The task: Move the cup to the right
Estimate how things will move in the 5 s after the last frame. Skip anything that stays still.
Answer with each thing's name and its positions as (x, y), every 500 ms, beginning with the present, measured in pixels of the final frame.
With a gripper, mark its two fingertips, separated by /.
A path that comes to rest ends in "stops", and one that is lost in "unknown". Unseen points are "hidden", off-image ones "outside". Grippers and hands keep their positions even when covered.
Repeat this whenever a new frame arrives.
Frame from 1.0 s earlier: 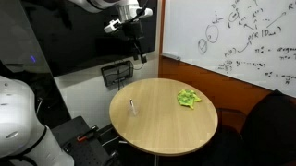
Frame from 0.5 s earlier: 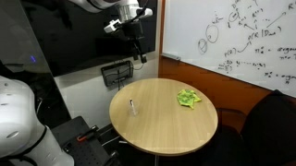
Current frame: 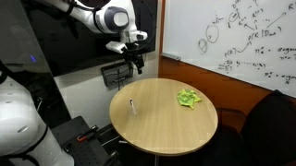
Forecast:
clear plastic cup: (133, 108) (133, 108) (133, 108) (133, 108) (133, 108) (133, 108) (136, 108) (145, 109) (150, 113) (150, 118) (151, 120)
white marker with black cap: (133, 107) (133, 107) (133, 107) (133, 107) (133, 107) (133, 107) (136, 106) (144, 107) (150, 111) (150, 117) (152, 118)
gripper: (140, 73)/(131, 69) (141, 85)/(131, 81) (141, 86)/(131, 82) (140, 103)/(131, 97) (142, 107)/(133, 101) (143, 109)/(137, 105) (141, 108)/(140, 107) (148, 105)/(148, 105) (154, 115)/(154, 115) (154, 119)/(154, 118) (158, 122)/(157, 122)

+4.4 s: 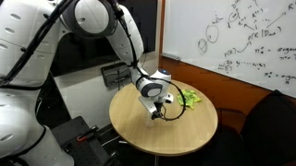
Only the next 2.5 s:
white marker with black cap: (150, 117) (151, 118) (153, 119) (154, 121) stops
gripper: (153, 119)/(153, 118) (158, 122)/(157, 121) (157, 124)/(156, 123) (157, 126)/(156, 123) (160, 121)/(155, 113) (154, 107)/(146, 100)

